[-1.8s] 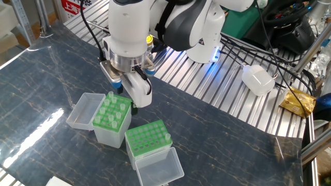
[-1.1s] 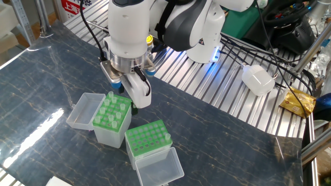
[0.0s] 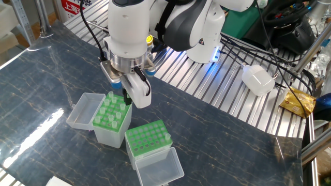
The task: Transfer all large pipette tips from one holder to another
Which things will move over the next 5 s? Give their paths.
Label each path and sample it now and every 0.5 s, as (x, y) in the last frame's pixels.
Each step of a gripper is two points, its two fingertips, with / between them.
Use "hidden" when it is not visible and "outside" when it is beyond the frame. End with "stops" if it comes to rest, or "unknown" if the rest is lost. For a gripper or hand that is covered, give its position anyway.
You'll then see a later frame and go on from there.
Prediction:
gripper: (123, 95)/(135, 113) (128, 103)/(128, 103) (126, 102)/(126, 102) (125, 102)/(125, 102) (124, 102)/(124, 102) (125, 103)/(125, 103) (125, 103)/(125, 103) (125, 103)/(125, 103) (120, 95)/(130, 114) (123, 97)/(132, 115) (122, 98)/(132, 116)

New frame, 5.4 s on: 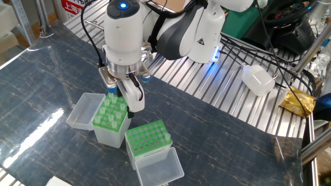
clear large pipette tip: (124, 116) (124, 116) (124, 116) (123, 115) (123, 115) (123, 114) (124, 111) (124, 109) (125, 104) (125, 99) (125, 95)
gripper: (121, 98)/(131, 116) (121, 98)/(131, 116) (121, 98)/(131, 116) (121, 98)/(131, 116) (121, 98)/(131, 116) (125, 106)/(126, 108) (126, 102)/(127, 104) (127, 100)/(127, 101) (127, 94)/(128, 95) (128, 88)/(128, 89) (127, 84)/(128, 85)

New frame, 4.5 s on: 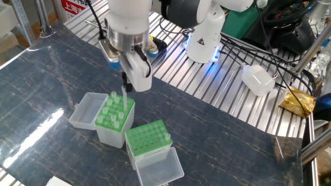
clear large pipette tip: (125, 99) (125, 95) (125, 92) (129, 93) (133, 95) (141, 100) (142, 102) (143, 103) (145, 104) (146, 105) (149, 110)
gripper: (128, 88)/(128, 89) (127, 84)/(128, 85) (127, 83)/(128, 85) (130, 80)/(130, 81) (137, 84)/(138, 86) (143, 89)/(144, 90) (146, 92)/(147, 94) (146, 93)/(147, 94) (147, 93)/(147, 94) (147, 93)/(148, 94) (157, 100)/(157, 101)

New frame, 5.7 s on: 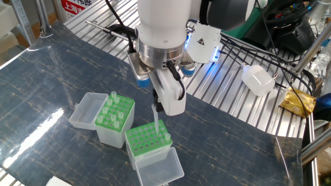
clear large pipette tip: (156, 119) (156, 121) (157, 121) (160, 120) (160, 122) (160, 125) stops
gripper: (158, 107)/(159, 109) (159, 110)/(160, 111) (159, 110)/(160, 111) (164, 108)/(165, 110) (164, 112)/(165, 113) (164, 114)/(164, 116) stops

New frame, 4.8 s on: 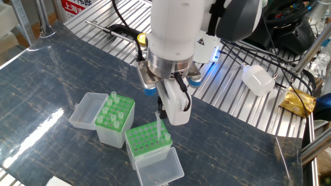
clear large pipette tip: (158, 126) (158, 126) (158, 127) (158, 127) (158, 128) (158, 129) (158, 131) (158, 135) (158, 141) (157, 148) (157, 148)
gripper: (162, 114)/(162, 116) (161, 115)/(162, 116) (161, 115)/(162, 117) (161, 116)/(161, 118) (161, 115)/(162, 117) (161, 117)/(162, 118) (162, 121)/(162, 122) (162, 126)/(163, 128) (163, 127)/(163, 128) (163, 127)/(163, 128) (159, 117)/(168, 140)

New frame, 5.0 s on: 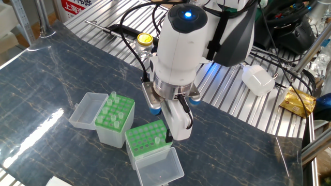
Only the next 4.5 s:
gripper: (163, 127)/(163, 128) (155, 115)/(166, 138) (147, 112)/(160, 134) (137, 111)/(151, 132) (128, 110)/(143, 129) (123, 109)/(139, 128) (119, 108)/(135, 126) (117, 110)/(133, 126) stops

